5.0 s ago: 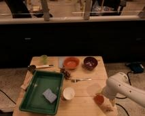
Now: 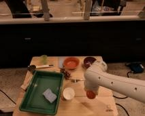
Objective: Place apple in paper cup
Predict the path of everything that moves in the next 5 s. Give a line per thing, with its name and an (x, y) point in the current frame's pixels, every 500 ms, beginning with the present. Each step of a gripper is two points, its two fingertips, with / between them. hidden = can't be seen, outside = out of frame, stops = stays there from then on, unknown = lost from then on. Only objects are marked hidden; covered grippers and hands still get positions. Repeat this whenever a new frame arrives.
red apple: (91, 94) (89, 94) (87, 94) (85, 94) (83, 94) (81, 94) (79, 94) (77, 94) (75, 94) (73, 94) (71, 94)
white paper cup: (69, 94) (68, 94) (68, 94) (67, 94) (67, 94) (67, 94) (66, 95) (66, 95) (65, 95) stops
robot's right gripper: (88, 91)/(87, 91) (85, 91)/(83, 91) (81, 92)/(80, 91) (78, 92)/(76, 92) (74, 92)/(72, 92) (69, 92)/(68, 92) (69, 92)/(67, 92) (67, 92)/(66, 92) (67, 92)/(65, 92) (66, 92)/(64, 92) (65, 92)/(64, 92)

